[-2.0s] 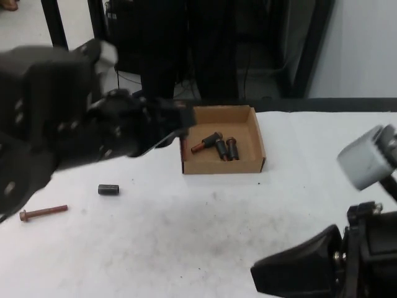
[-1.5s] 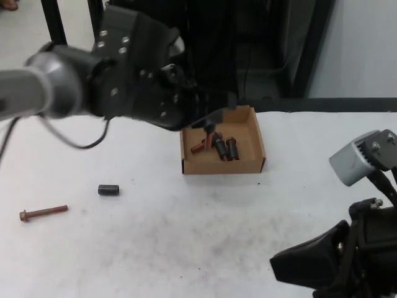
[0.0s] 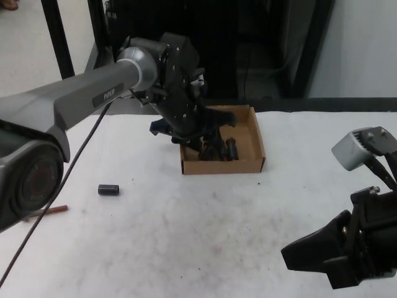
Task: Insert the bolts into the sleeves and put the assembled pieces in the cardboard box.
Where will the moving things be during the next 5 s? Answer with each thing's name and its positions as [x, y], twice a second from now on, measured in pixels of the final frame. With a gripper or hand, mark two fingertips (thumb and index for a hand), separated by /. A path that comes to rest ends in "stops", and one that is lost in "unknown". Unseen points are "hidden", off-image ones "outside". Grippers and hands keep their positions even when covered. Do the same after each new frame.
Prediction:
robot's left gripper: [201, 148]/[220, 146] [182, 117]/[201, 114] [126, 103]/[149, 97] [53, 119]/[79, 109] [48, 202]/[70, 181] [52, 196]/[61, 170] [17, 206]/[26, 181] [25, 213]/[31, 194] [30, 205]/[34, 192] [33, 216]/[37, 206] [46, 199]/[51, 181]
robot's right gripper: [291, 256]/[291, 256] [279, 272]/[280, 272] [225, 230]/[225, 230] [201, 195]/[206, 192] [178, 196]/[192, 180] [166, 201]/[176, 181] [141, 177]/[150, 157] [129, 184]/[139, 166] [127, 182]/[138, 164] [124, 179]/[135, 160] [123, 177]/[135, 160]

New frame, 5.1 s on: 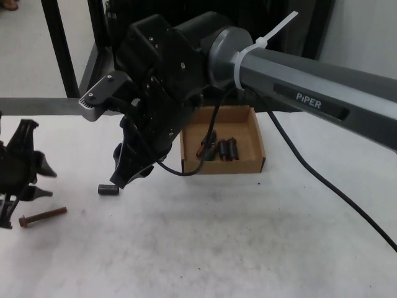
rusty bolt: [42, 217] [42, 217] [42, 217] [42, 217] [42, 215] [42, 213] [40, 216] [38, 218] [43, 216] [56, 206] [70, 196]
robot's left gripper: [47, 192]/[52, 172] [45, 181]/[48, 161] [26, 222]/[33, 202] [36, 222]/[41, 203] [41, 223]/[43, 208] [35, 221]/[37, 201] [24, 232]/[28, 211] [23, 231]/[26, 217] [25, 216]/[36, 204] [28, 204]/[39, 191] [49, 189]/[60, 180]
robot's right gripper: [123, 177]/[135, 160] [130, 186]/[143, 169] [132, 189]/[145, 172] [132, 189]/[145, 172] [132, 189]/[145, 172] [132, 189]/[145, 172] [132, 189]/[145, 172] [132, 189]/[145, 172] [131, 189]/[145, 172] [126, 190]/[142, 175] [128, 204]/[142, 189]

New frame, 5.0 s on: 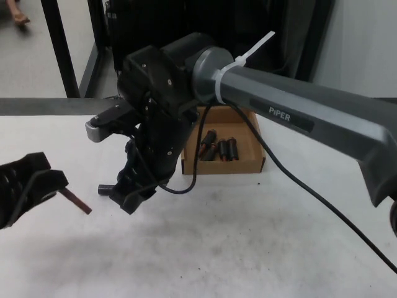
rusty bolt: [70, 196] [59, 219] [39, 210] [47, 214] [47, 214] [47, 214] [48, 215] [50, 216] [51, 216] stops
black sleeve: [109, 190] [109, 190] [109, 190] [109, 190] [109, 190] [109, 190] hidden hidden hidden hidden [116, 176]
robot's left gripper: [49, 189]/[60, 180] [40, 205]/[54, 200] [21, 197]/[37, 198] [31, 199]/[47, 203] [30, 199]/[46, 203] [30, 199]/[46, 203] [32, 200]/[48, 204] [34, 201]/[50, 205] [35, 201]/[50, 205] stops
robot's right gripper: [128, 204]/[142, 189] [115, 185]/[129, 171] [117, 190]/[129, 175] [119, 177]/[127, 158] [107, 196]/[114, 178] [98, 190]/[106, 169] [102, 191]/[110, 170] [103, 203]/[111, 182] [102, 201]/[107, 191] [100, 198]/[105, 188] [105, 178]/[111, 169]

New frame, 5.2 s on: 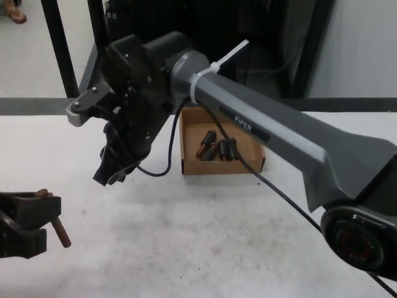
rusty bolt: [54, 217] [56, 217] [58, 217] [63, 208] [71, 204] [91, 212] [102, 217] [102, 217] [102, 206] [104, 198] [105, 197]
black sleeve: [116, 176] [120, 151] [129, 121] [144, 121] [164, 142] [165, 195] [148, 238] [143, 257] [149, 252] [150, 243] [146, 241]
robot's left gripper: [38, 202]/[53, 206] [39, 202]/[54, 206] [41, 202]/[56, 204] [44, 189]/[58, 191] [51, 186]/[65, 188] [81, 196]/[92, 201] [86, 197]/[98, 203] [86, 198]/[98, 203] [87, 187]/[98, 191] [87, 179]/[97, 182] [87, 179]/[98, 182]
robot's right gripper: [112, 175]/[119, 167] [104, 142]/[112, 134] [122, 118]/[129, 111] [136, 111]/[144, 104] [160, 136]/[170, 128] [162, 193]/[172, 183] [147, 252]/[156, 238] [135, 274]/[144, 259] [138, 259]/[148, 245] [146, 249]/[157, 236] [135, 247]/[146, 234]

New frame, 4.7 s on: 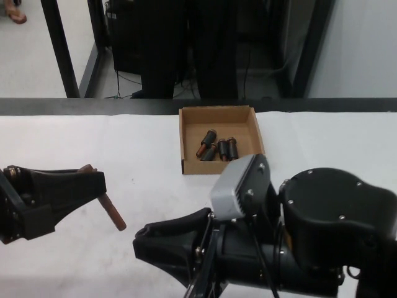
rusty bolt: [104, 197] [105, 197] [106, 196] [107, 197] [110, 200] [114, 202] [115, 199] [115, 197] [116, 195] [116, 197] [121, 213]
black sleeve: [149, 242] [145, 241] [145, 241] [141, 241] [136, 241] [137, 243] [137, 242] [136, 242] [143, 233] [142, 235] [136, 234]
hand on the left: outside outside outside [7, 271]/[2, 250] [8, 275]/[1, 253] [8, 272]/[2, 251] [9, 271]/[4, 249] [9, 269]/[6, 247] [7, 270]/[4, 247] [6, 271]/[3, 248] [8, 279]/[10, 261]
robot's left gripper: [87, 179]/[97, 182] [87, 179]/[97, 182] [87, 178]/[98, 181] [88, 178]/[98, 181] [90, 181]/[100, 183] [103, 186]/[113, 191] [101, 183]/[111, 188] [96, 176]/[107, 181] [96, 177]/[107, 181] [99, 182]/[110, 185] [104, 197]/[114, 201]
robot's right gripper: [139, 248]/[150, 235] [135, 245]/[146, 233] [135, 245]/[146, 232] [133, 247]/[144, 235] [127, 246]/[138, 233] [128, 247]/[139, 234] [127, 247]/[138, 234] [127, 248]/[138, 235] [133, 238]/[144, 226] [133, 239]/[144, 227] [128, 240]/[138, 227]

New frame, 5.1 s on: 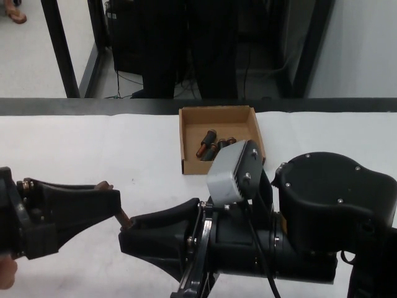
rusty bolt: [122, 217] [125, 219] [128, 222] [144, 205] [167, 180] [216, 116] [214, 115] [220, 124] [229, 136] [231, 138] [234, 139]
black sleeve: [135, 234] [131, 228] [127, 222] [140, 197] [162, 171] [213, 109] [212, 111] [218, 120] [226, 132] [229, 134] [232, 136]
hand on the left: [8, 281]/[11, 263] [9, 282]/[10, 264] [9, 282]/[8, 266] [9, 285]/[6, 266] [7, 278]/[6, 257] [2, 271]/[1, 255] outside outside outside outside outside
robot's left gripper: [105, 199]/[115, 203] [109, 205]/[117, 210] [110, 207]/[122, 215] [110, 205]/[123, 215] [102, 193]/[114, 198] [95, 185]/[96, 185] [87, 181]/[88, 181] [87, 180]/[87, 180] [85, 193]/[85, 193] stops
robot's right gripper: [126, 237]/[136, 224] [119, 228]/[129, 215] [118, 225]/[128, 211] [129, 198]/[139, 186] [149, 171]/[160, 164] [203, 104]/[215, 102] [202, 109]/[213, 108] [213, 107]/[222, 107] [223, 137]/[233, 137] [233, 127]/[242, 128] [231, 134]/[243, 135]

